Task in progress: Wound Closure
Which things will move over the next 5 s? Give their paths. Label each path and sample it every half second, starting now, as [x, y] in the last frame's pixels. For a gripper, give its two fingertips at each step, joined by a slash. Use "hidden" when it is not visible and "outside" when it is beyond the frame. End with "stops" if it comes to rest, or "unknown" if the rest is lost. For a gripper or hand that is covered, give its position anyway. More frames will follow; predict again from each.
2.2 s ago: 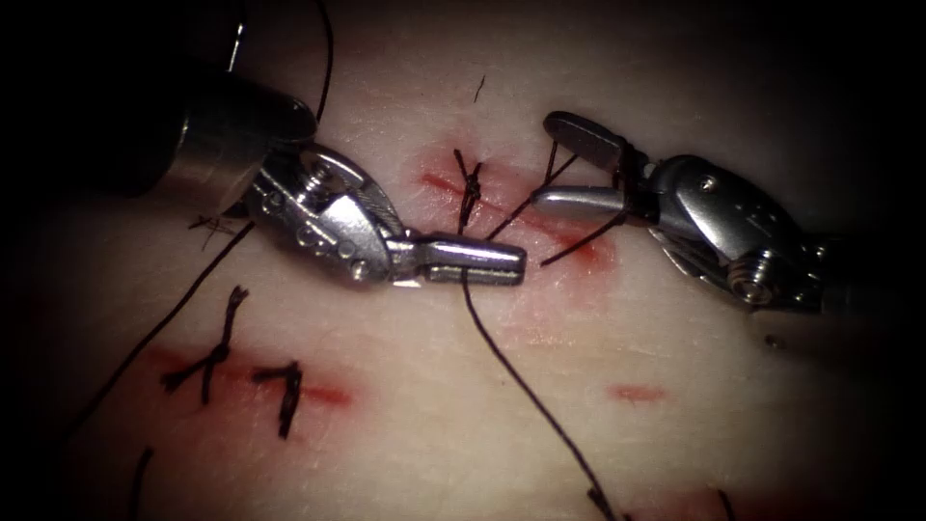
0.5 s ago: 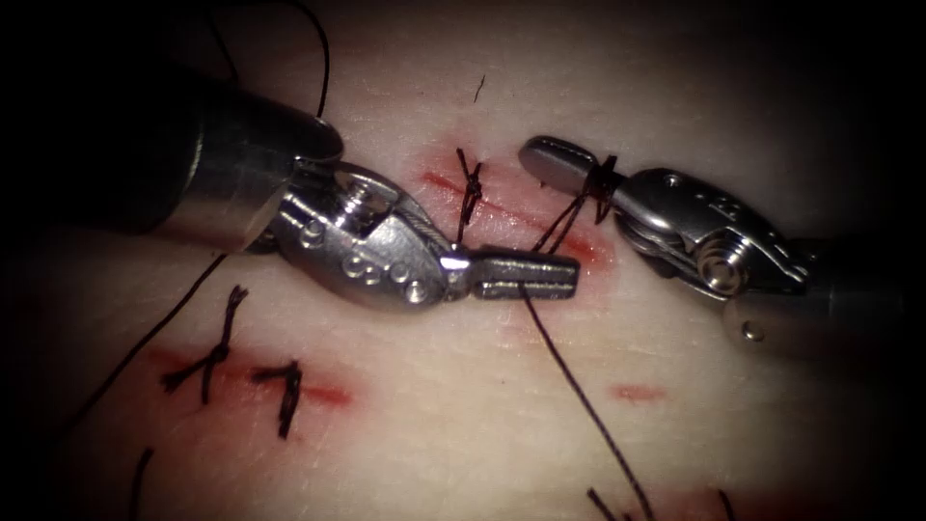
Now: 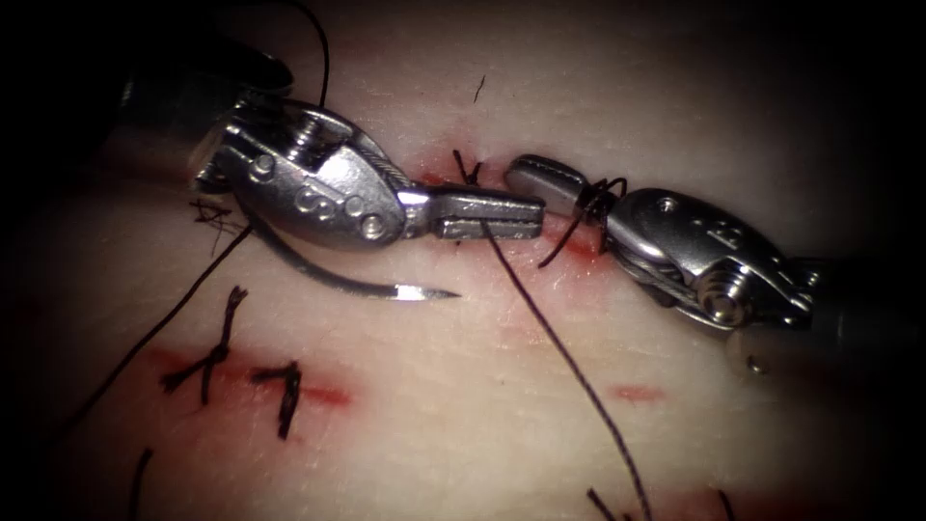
curved metal suture needle: [295, 256] [295, 256] [293, 262] [291, 268] [288, 271] [293, 251] [295, 239] stops
long black suture thread: [503, 258] [535, 239] [559, 199] [568, 194] [565, 199] [537, 212] [534, 204] [541, 189] [539, 188] stops
short black suture tail: [540, 179] [557, 174] [548, 254] [532, 324] [521, 362] [516, 378] [520, 342] [526, 298] [517, 309] [498, 344] [499, 358]
left gripper: [544, 210]/[541, 230] [493, 110]/[493, 132] [519, 86]/[518, 107] [536, 100]/[535, 120] [541, 104]/[540, 124] outside outside outside outside outside outside
right gripper: [512, 164]/[506, 175] [540, 152]/[531, 165] [539, 234]/[528, 245] [531, 309]/[520, 319] [517, 349]/[505, 361] [497, 370]/[482, 384] [495, 336]/[480, 349] [500, 289]/[486, 302] [490, 297]/[476, 311] [472, 332]/[457, 346] [481, 334]/[452, 366]

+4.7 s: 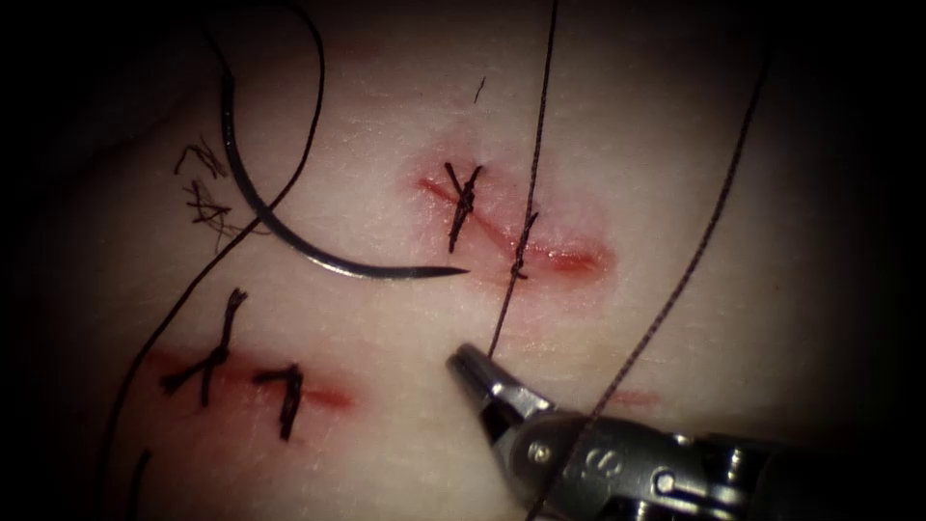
long black suture thread: [531, 195] [534, 185] [536, 175] [539, 172] [540, 197] [541, 223] [533, 225] [531, 222] [537, 212] [541, 199] [547, 185]
short black suture tail: [491, 357] [504, 358] [517, 359] [528, 359] stops
left gripper: outside outside outside outside outside [498, 311]/[496, 340] [509, 233]/[510, 257] [517, 183]/[519, 204] [519, 175]/[522, 196] [525, 195]/[528, 215] [531, 223]/[534, 242]
right gripper: [464, 346]/[450, 360] [492, 326]/[454, 369] [519, 307]/[458, 378] [527, 275]/[454, 362] [457, 199]/[418, 250] [386, 122]/[382, 137] [453, 132]/[450, 151] [490, 181]/[493, 203] [482, 287]/[499, 312] [479, 327]/[524, 377] [482, 344]/[540, 406]

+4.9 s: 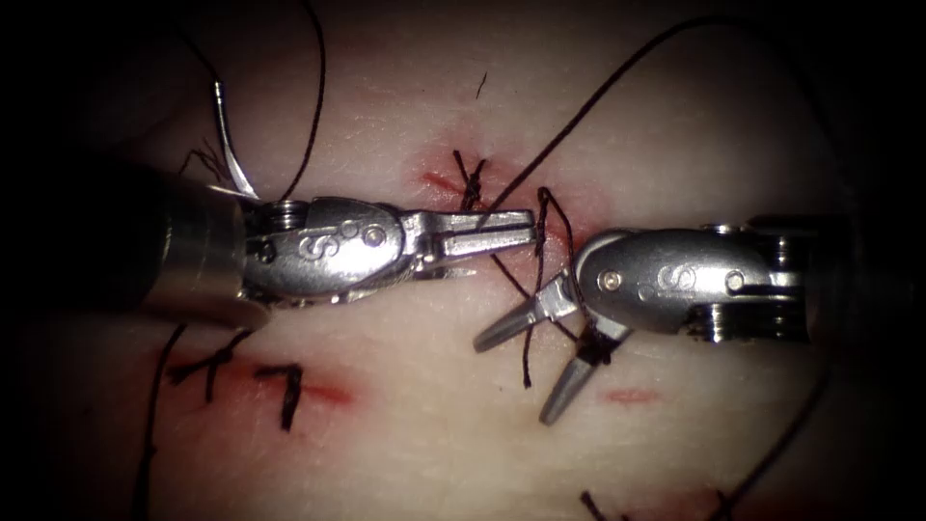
curved metal suture needle: [294, 233] [288, 252] [304, 274] [295, 270] [288, 267] [288, 265] [288, 265] [288, 265] [288, 265] [288, 265] [293, 275]
long black suture thread: [544, 188] [558, 171] [556, 232] [542, 284] [532, 326] [535, 313] [521, 247] [509, 192] [516, 195] [565, 223] [610, 201]
short black suture tail: [528, 359] [527, 333] [567, 265] [565, 214] [560, 167] [550, 142] stops
left gripper: [531, 217]/[534, 236] [531, 249]/[534, 268] [511, 318]/[514, 339] outside outside outside outside [649, 87]/[649, 122] [618, 56]/[617, 83] [547, 83]/[546, 106] [541, 161]/[541, 183]
right gripper: [477, 346]/[547, 420] [501, 336]/[512, 352] [541, 250]/[551, 265] [537, 203]/[547, 218] [530, 159]/[539, 174] [516, 137]/[520, 154] [515, 154]/[514, 185] [484, 172]/[480, 208] [407, 202]/[406, 222] [479, 182]/[477, 201] [555, 105]/[547, 118]

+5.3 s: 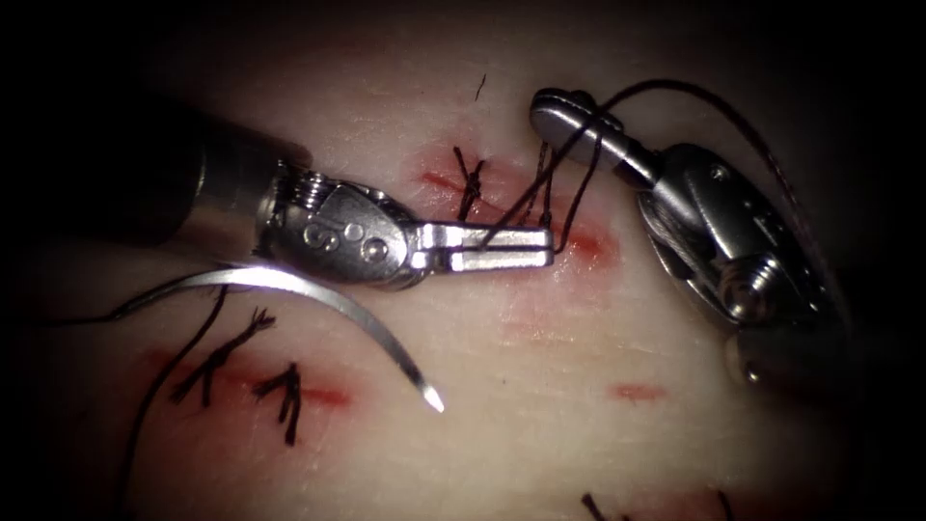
long black suture thread: [596, 152] [615, 151] [621, 172] [627, 194] [611, 181] [560, 156] [534, 173] [551, 162] [557, 157] [545, 166] [534, 174]
short black suture tail: [547, 139] [557, 139] [551, 133] [546, 127] [550, 131] [560, 174] [557, 223] [563, 220] [568, 226] [555, 251] [542, 276]
left gripper: [553, 237]/[553, 259] [579, 216]/[579, 236] [584, 222]/[584, 243] [590, 229]/[590, 249] [571, 214]/[571, 234] [527, 111]/[528, 130] [512, 0]/[514, 17] outside outside outside outside
right gripper: [543, 95]/[531, 110] [505, 116]/[498, 132] [506, 117]/[499, 131] [507, 118]/[501, 129] [517, 126]/[510, 136] [531, 168]/[524, 180] [536, 213]/[526, 226] [549, 206]/[539, 221] [555, 212]/[545, 228] [533, 234]/[523, 251] [510, 257]/[501, 274]

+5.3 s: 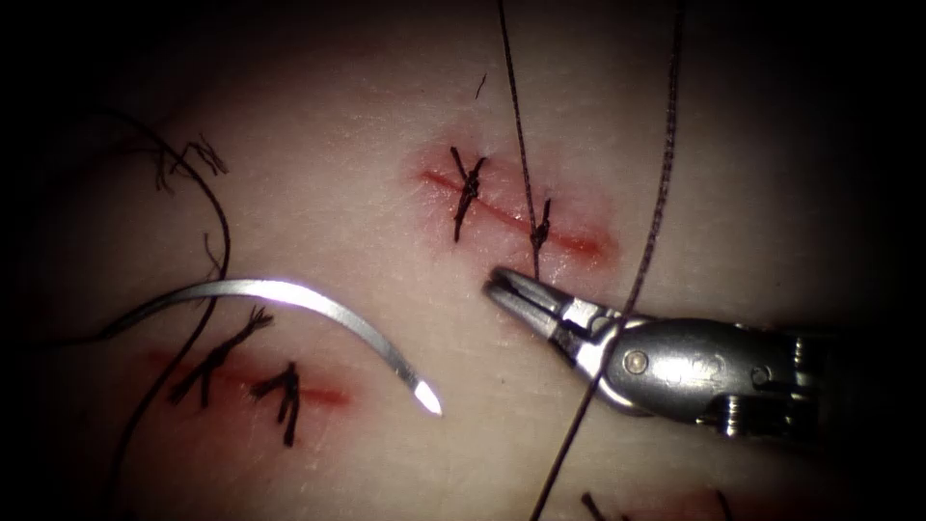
long black suture thread: [527, 179] [538, 175] [545, 168] [552, 161] [556, 157] [602, 142] [659, 123] [700, 117] [680, 162] [668, 142] [677, 136]
short black suture tail: [534, 291] [544, 312] [555, 307] [564, 299] stops
left gripper: outside outside outside outside outside outside outside outside outside [535, 145]/[544, 324] [574, 234]/[569, 346]
right gripper: [496, 271]/[488, 288] [523, 273]/[482, 346] [558, 201]/[505, 294] [541, 130]/[489, 212] [497, 106]/[443, 184] outside outside outside outside [726, 187]/[680, 287] [706, 189]/[661, 302]

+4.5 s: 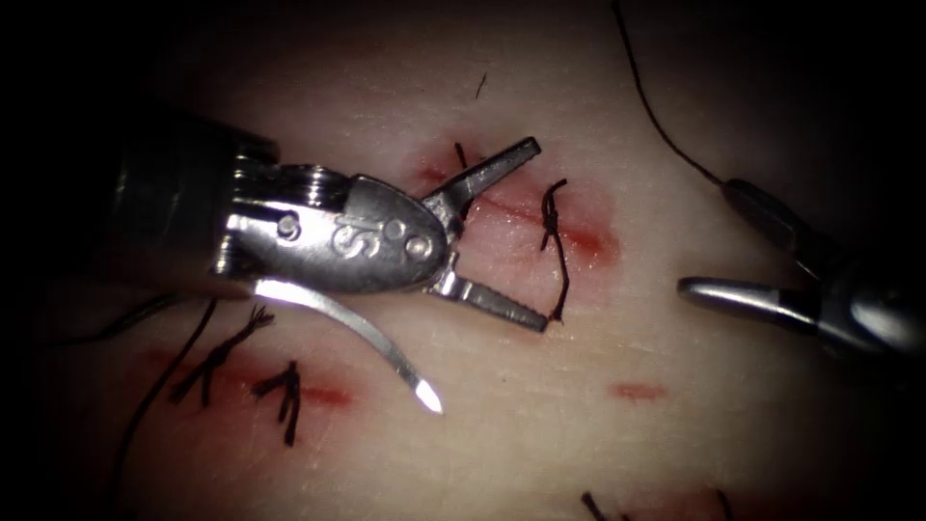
long black suture thread: [668, 142] [677, 136] [683, 133] [687, 136] [637, 148] [602, 142] [590, 149] [661, 140] [673, 140] stops
short black suture tail: [561, 295] [561, 295] [559, 286] [553, 262] [546, 272] [541, 285] [538, 289] [441, 210] [386, 133] [385, 127] [383, 121]
left gripper: [535, 145]/[544, 324] [574, 234]/[569, 346] [590, 278]/[580, 334] [572, 252]/[569, 272] [561, 265]/[558, 287] [564, 287]/[561, 307] [564, 300]/[561, 317] [469, 216]/[467, 238] [404, 122]/[403, 138] [360, 78]/[363, 90] [317, 35]/[324, 41]
right gripper: [726, 187]/[680, 287] [706, 189]/[661, 302] [671, 200]/[633, 319] [613, 223]/[592, 337] [493, 192]/[477, 301] [472, 184]/[463, 292] [438, 224]/[435, 242] [563, 186]/[532, 288] [611, 183]/[572, 287] [616, 184]/[576, 288] [620, 186]/[580, 290]

